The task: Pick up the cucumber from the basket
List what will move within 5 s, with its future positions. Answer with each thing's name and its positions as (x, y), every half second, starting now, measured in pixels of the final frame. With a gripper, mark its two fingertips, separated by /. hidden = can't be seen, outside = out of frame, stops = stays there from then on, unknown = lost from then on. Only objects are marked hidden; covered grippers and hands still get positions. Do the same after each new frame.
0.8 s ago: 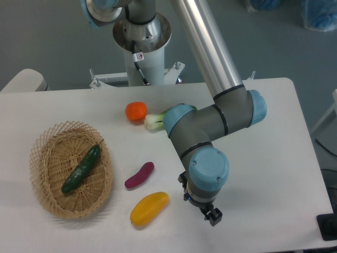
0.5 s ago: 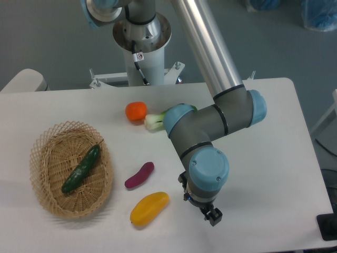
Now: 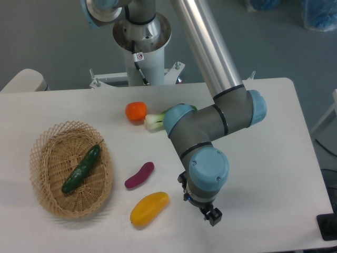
dark green cucumber: (82, 169) (82, 169) (82, 169) (82, 169) (82, 169) (82, 169) (83, 170) (84, 172) (90, 176) (129, 181) (168, 191)
gripper: (207, 217)/(188, 192) (206, 217)/(186, 191) (174, 202)/(155, 178) (134, 186)/(116, 162) (107, 178)/(88, 156) (98, 180)/(78, 161) (96, 179)/(75, 165) (89, 175)/(84, 173) (94, 179)/(90, 177) (131, 187)/(127, 185) (172, 197)/(168, 194)

